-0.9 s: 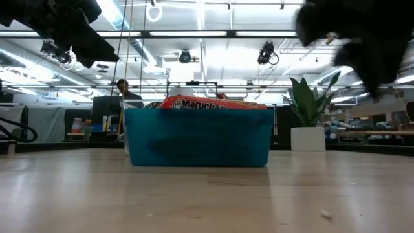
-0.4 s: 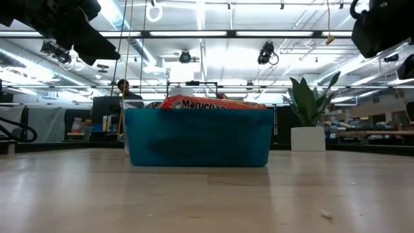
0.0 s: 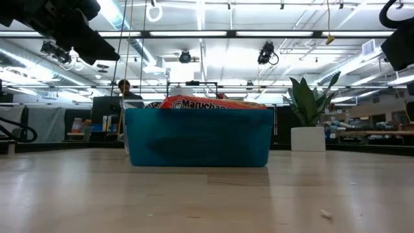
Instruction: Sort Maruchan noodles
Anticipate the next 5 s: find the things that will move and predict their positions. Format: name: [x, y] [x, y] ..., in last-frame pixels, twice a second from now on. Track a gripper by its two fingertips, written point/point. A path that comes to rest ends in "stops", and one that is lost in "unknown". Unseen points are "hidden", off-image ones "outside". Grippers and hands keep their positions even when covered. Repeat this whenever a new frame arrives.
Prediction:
red-orange Maruchan noodle packet: hidden hidden hidden [295, 82] [230, 64] [198, 63] hidden hidden hidden hidden hidden
robot's left gripper: [119, 57]/[115, 51] [119, 59]/[114, 53] [119, 59]/[114, 53] [122, 56]/[118, 50] [122, 56]/[118, 50] [121, 57]/[118, 51] [122, 57]/[119, 51] [121, 50]/[119, 44] [111, 48]/[108, 40] [109, 51]/[107, 45] [110, 57]/[108, 51]
robot's right gripper: outside outside outside [279, 41]/[279, 41] [221, 40]/[221, 40] [199, 64]/[199, 64] [197, 94]/[199, 94] [212, 61]/[214, 64] [249, 55]/[251, 60] [285, 65]/[287, 72] [295, 75]/[296, 81]

